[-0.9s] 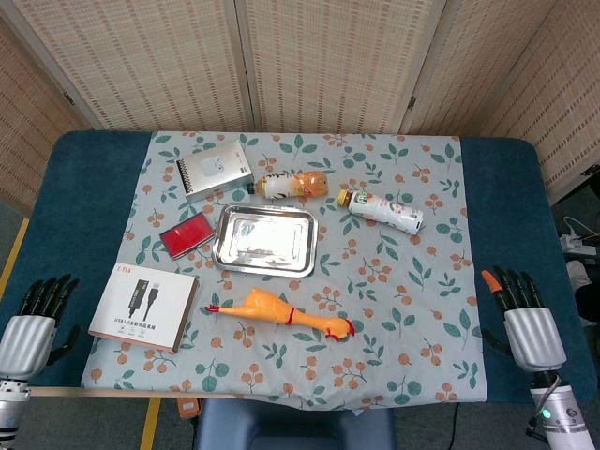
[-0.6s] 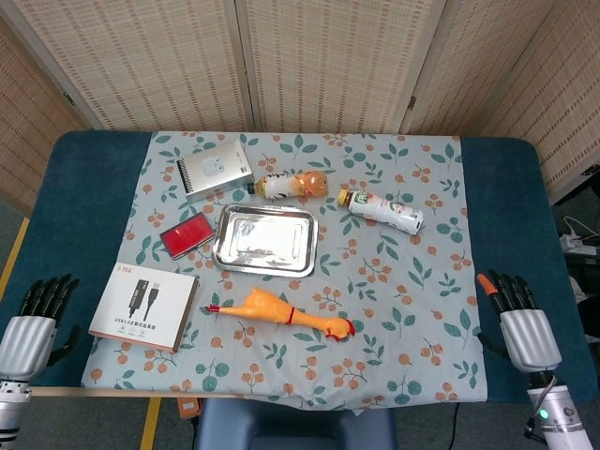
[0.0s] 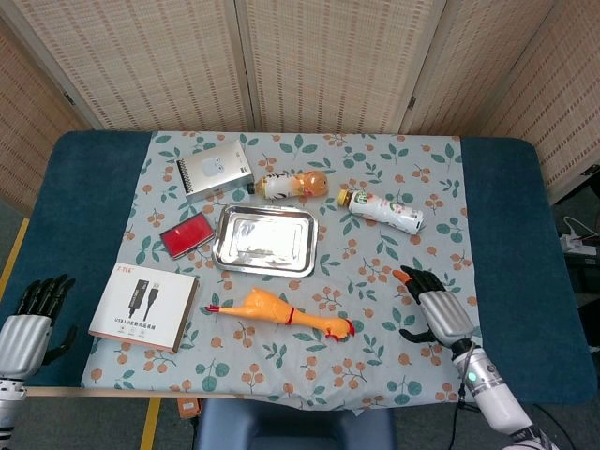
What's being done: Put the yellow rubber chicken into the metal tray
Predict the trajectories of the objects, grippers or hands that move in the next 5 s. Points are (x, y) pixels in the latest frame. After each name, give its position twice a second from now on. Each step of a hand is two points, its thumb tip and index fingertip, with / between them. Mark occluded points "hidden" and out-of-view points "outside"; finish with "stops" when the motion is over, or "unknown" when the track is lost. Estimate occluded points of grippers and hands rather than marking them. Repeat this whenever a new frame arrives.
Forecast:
yellow rubber chicken: (279, 312) (279, 312) (279, 312) (279, 312) (281, 314) (287, 302) (289, 289) (280, 289) (265, 285) (255, 281) (249, 275)
left robot hand: (74, 326)/(75, 279) (71, 326)/(69, 278) (69, 327)/(67, 278) (68, 326)/(67, 278) (70, 326)/(68, 278) (100, 333)/(101, 283) (157, 332)/(167, 283) (200, 320)/(210, 271) (215, 312)/(223, 262) (224, 305)/(229, 255) (219, 289)/(222, 252)
right robot hand: (401, 331)/(394, 272) (339, 327)/(332, 287) (318, 334)/(310, 301) (320, 334)/(318, 313) (326, 323)/(324, 308) (332, 310)/(332, 297) (330, 298)/(331, 283) (317, 295)/(317, 280) (302, 292)/(303, 276) (291, 290)/(292, 274) (288, 288)/(290, 273)

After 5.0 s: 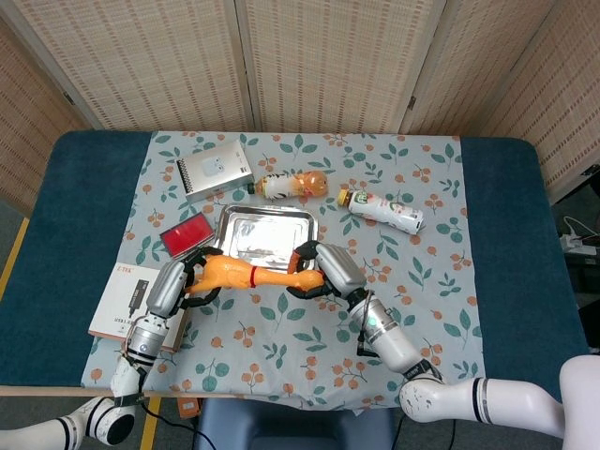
yellow rubber chicken: (249, 275) (248, 276) (253, 282) (254, 286) (255, 286) (257, 288) (266, 289) (282, 261) (290, 230) (285, 229) (278, 240)
left robot hand: (219, 289)/(222, 252) (218, 290)/(220, 253) (223, 298)/(226, 252) (227, 303)/(234, 263) (228, 302)/(237, 270) (230, 305)/(238, 275) (232, 320)/(240, 265) (199, 297)/(199, 240) (173, 283)/(168, 228) (165, 278)/(159, 224) (166, 278)/(159, 224)
right robot hand: (288, 288)/(290, 273) (288, 290)/(290, 274) (289, 290)/(292, 274) (289, 292)/(291, 275) (288, 292)/(291, 276) (290, 292)/(293, 276) (297, 289)/(300, 273) (314, 265)/(318, 249) (322, 241)/(328, 227) (318, 243)/(322, 230) (311, 254)/(314, 237)

